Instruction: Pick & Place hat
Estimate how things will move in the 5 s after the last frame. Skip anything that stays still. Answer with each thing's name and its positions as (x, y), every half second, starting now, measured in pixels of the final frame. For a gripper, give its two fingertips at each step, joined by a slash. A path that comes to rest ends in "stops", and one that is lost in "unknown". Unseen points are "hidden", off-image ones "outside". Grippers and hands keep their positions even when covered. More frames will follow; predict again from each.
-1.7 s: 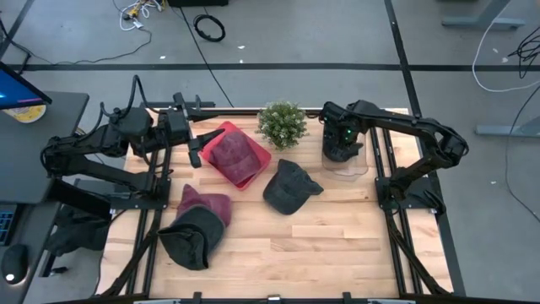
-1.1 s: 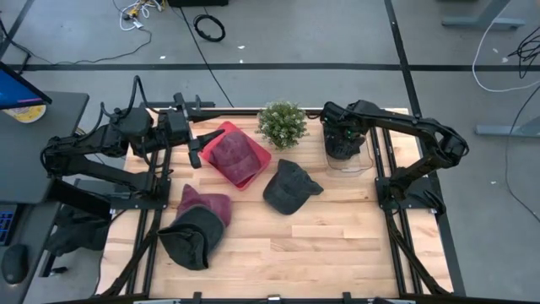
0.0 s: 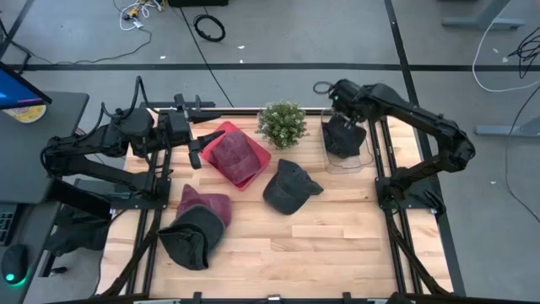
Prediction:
robot's left gripper: (221, 116)/(225, 131) (222, 122)/(226, 137) (222, 146)/(222, 160) (190, 176)/(195, 184) (182, 207)/(188, 214) (178, 217)/(183, 224) (172, 212)/(179, 219) (176, 214)/(181, 222) (180, 214)/(184, 222) stops
robot's right gripper: (347, 122)/(356, 110) (324, 143)/(331, 134) (310, 155)/(315, 146) (298, 166)/(303, 158) (295, 171)/(299, 162) (295, 171)/(298, 163) (292, 170)/(295, 161) stops

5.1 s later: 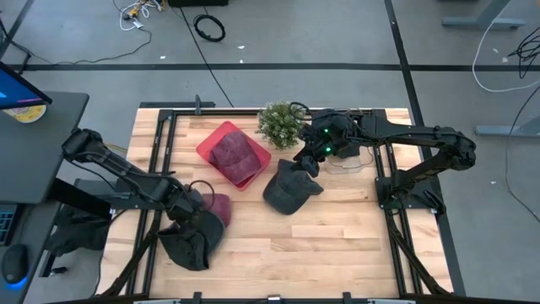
black baseball cap: (192, 237) (196, 232) (210, 197) (226, 154) (216, 93) (234, 96) (233, 99) (236, 102) (237, 99) (240, 90) (243, 82)
robot's left gripper: (183, 219)/(186, 225) (184, 224)/(184, 225) (195, 193)/(195, 193) (207, 156)/(208, 156) (205, 102)/(206, 103) (229, 107)/(229, 107) (230, 108)/(231, 108) (234, 110)/(235, 111) (236, 112)/(236, 112) (237, 115)/(242, 120) (226, 110)/(238, 122)
robot's right gripper: (291, 168)/(294, 160) (291, 169)/(294, 160) (293, 174)/(294, 167) (301, 150)/(299, 146) (290, 105)/(289, 110) (263, 105)/(261, 115) (266, 92)/(265, 103) (266, 93)/(266, 101) (265, 97)/(265, 99) (266, 95)/(266, 95) (273, 87)/(273, 88)

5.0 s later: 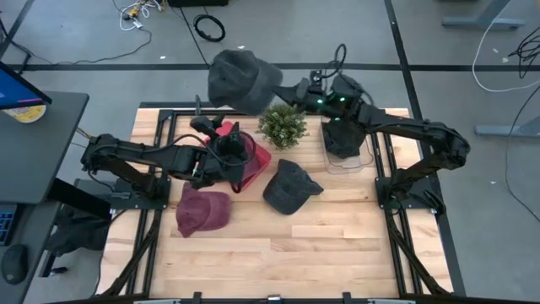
black baseball cap: (243, 82) (302, 101) (340, 115) (342, 130) (340, 131) (343, 132) (347, 131) (346, 134) stops
robot's right gripper: (273, 87)/(273, 88) (331, 112)/(331, 112) (371, 123)/(371, 123) (365, 130)/(365, 130) (356, 133)/(356, 133) (359, 132)/(359, 132) (373, 138)/(373, 138) (370, 140)/(370, 140) (356, 136)/(356, 136) (345, 134)/(345, 134) (341, 129)/(341, 129)

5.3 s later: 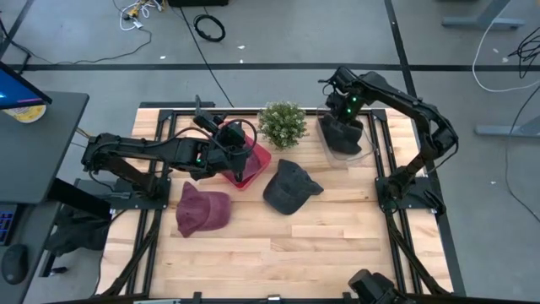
black baseball cap: (291, 187) (291, 187) (291, 187) (291, 187) (291, 187) (291, 187) (292, 187) (293, 184) (298, 165) (307, 132) (320, 101)
robot's left gripper: (229, 111)/(240, 122) (231, 113)/(242, 124) (232, 114)/(243, 125) (236, 120)/(245, 132) (239, 127)/(246, 140) (239, 128)/(247, 141) (239, 128)/(246, 141) (238, 128)/(246, 141) (238, 128)/(247, 141) (258, 130)/(269, 141) (273, 116)/(282, 122)
robot's right gripper: (338, 126)/(339, 125) (338, 127)/(344, 119) (341, 119)/(349, 109) (333, 144)/(339, 136) (306, 166)/(314, 158) (297, 176)/(307, 169) (296, 179)/(305, 172) (300, 181)/(300, 180) (307, 170)/(307, 170) (322, 126)/(322, 126) (337, 101)/(337, 101)

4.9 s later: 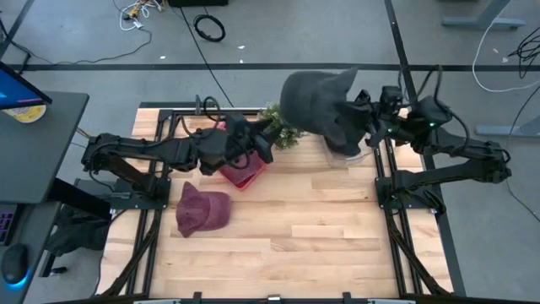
black baseball cap: (316, 103) (334, 91) (319, 95) (304, 97) (300, 97) (301, 108) (281, 150) (268, 179) (262, 199) (264, 203) (267, 206)
robot's left gripper: (272, 120)/(282, 127) (277, 101)/(281, 103) (282, 102)/(285, 104) (285, 100)/(287, 103) (285, 99)/(285, 100) (283, 113)/(283, 113) (262, 141)/(262, 142) (254, 171)/(254, 171) (257, 189)/(257, 189) (263, 192)/(263, 193) (265, 195)/(264, 195)
robot's right gripper: (334, 104)/(334, 104) (355, 89)/(355, 89) (339, 87)/(339, 87) (326, 89)/(326, 89) (317, 97)/(316, 94) (322, 122)/(320, 103) (335, 138)/(334, 120) (316, 159)/(312, 141) (296, 171)/(290, 155) (286, 188)/(281, 177) (280, 189)/(276, 181)

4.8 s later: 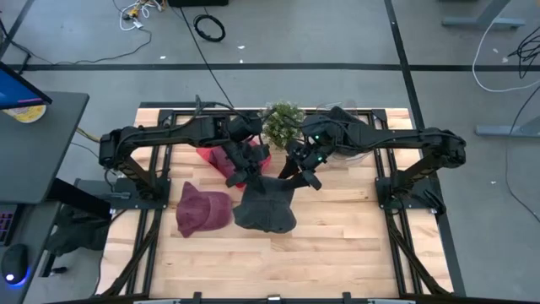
black baseball cap: (266, 206) (268, 207) (277, 205) (299, 184) (325, 151) (339, 136) (344, 131) (343, 132) (343, 134) stops
robot's left gripper: (264, 193)/(264, 194) (266, 193)/(266, 194) (269, 187)/(267, 191) (262, 160)/(261, 168) (249, 140)/(250, 148) (245, 136)/(246, 144) stops
robot's right gripper: (282, 191)/(278, 182) (280, 188)/(280, 187) (285, 190)/(285, 190) (305, 171)/(305, 171) (343, 130)/(343, 130) (354, 116)/(354, 116) (348, 120)/(348, 119) (344, 121)/(345, 121) (341, 127)/(341, 127) (336, 133)/(336, 132) (338, 134)/(341, 131)

